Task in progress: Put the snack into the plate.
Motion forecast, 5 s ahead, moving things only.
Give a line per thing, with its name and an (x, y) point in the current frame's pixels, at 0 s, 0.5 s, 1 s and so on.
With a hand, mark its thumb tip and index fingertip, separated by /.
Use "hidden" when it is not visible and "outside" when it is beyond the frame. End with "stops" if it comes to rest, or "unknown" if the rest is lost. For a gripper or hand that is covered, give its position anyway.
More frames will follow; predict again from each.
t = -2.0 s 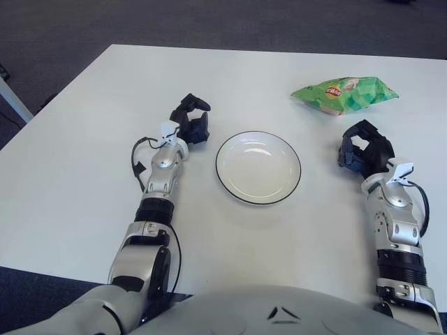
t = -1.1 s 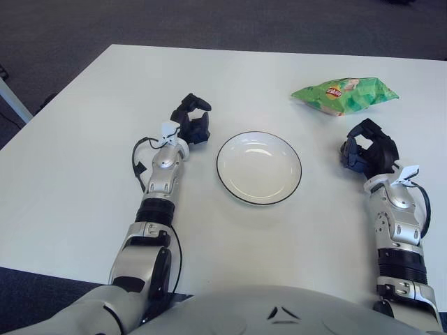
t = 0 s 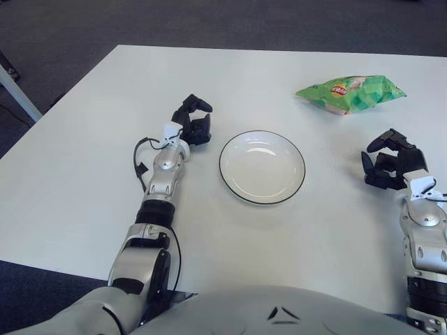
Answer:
right robot hand: (363, 152)/(368, 150) (371, 140)/(383, 132) (375, 130)/(389, 115) (374, 122)/(390, 98) (375, 117)/(383, 83) (375, 112)/(376, 69) (373, 109)/(373, 67) (363, 109)/(363, 69) (356, 110)/(356, 72) (345, 113)/(347, 77) (338, 117)/(343, 82)

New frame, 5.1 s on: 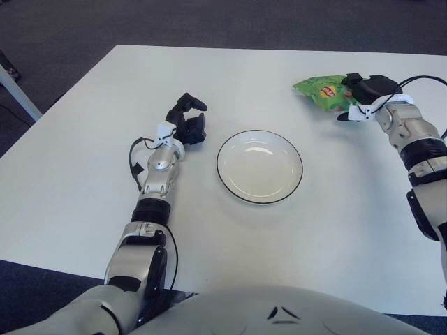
green Lay's chip bag: (344, 94) (344, 93) (347, 96) (348, 101) (349, 108) (346, 112) (342, 107) (336, 102) (327, 96) (315, 93) (300, 97)
right robot hand: (337, 118)/(342, 83) (335, 120)/(344, 86) (337, 117)/(348, 88) (345, 118)/(349, 91) (352, 121)/(353, 96) (353, 118)/(358, 94) (350, 111)/(357, 88) (342, 106)/(352, 84) (333, 101)/(345, 78) (323, 100)/(335, 74) (312, 105)/(321, 77)

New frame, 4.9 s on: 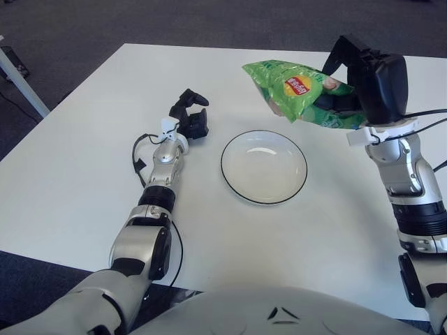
green Lay's chip bag: (303, 94) (288, 107) (264, 128) (266, 137) (267, 149) (267, 155) stops
right robot hand: (314, 103)/(324, 75) (302, 113)/(308, 86) (281, 129)/(279, 106) (278, 138)/(274, 117) (279, 155)/(271, 133) (290, 170)/(268, 139) (316, 163)/(276, 122) (352, 131)/(311, 80) (373, 107)/(344, 52) (372, 95)/(376, 44) (380, 94)/(380, 77)

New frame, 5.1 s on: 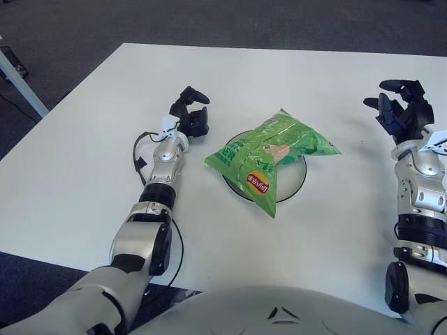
left robot hand: (205, 107)/(209, 103) (206, 107)/(209, 103) (206, 108)/(209, 103) (207, 109)/(210, 104) (207, 110)/(210, 105) (207, 110)/(211, 106) (206, 112)/(210, 108) (204, 114)/(208, 111) (200, 113)/(203, 110) (198, 110)/(200, 106) (199, 108)/(201, 104)
right robot hand: (382, 94)/(380, 85) (368, 124)/(367, 121) (365, 135)/(366, 131) (363, 139)/(360, 135) (365, 137)/(358, 135) (365, 137)/(358, 135) (356, 137)/(352, 136) (346, 137)/(345, 136) (334, 141)/(338, 139) (334, 140)/(339, 136) (338, 140)/(342, 134)

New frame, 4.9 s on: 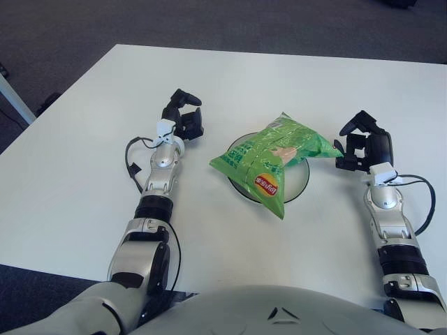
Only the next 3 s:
right robot hand: (336, 140)/(341, 134) (346, 139)/(349, 135) (350, 136)/(351, 134) (355, 137)/(353, 135) (362, 137)/(357, 136) (366, 137)/(360, 136) (367, 137)/(361, 136)

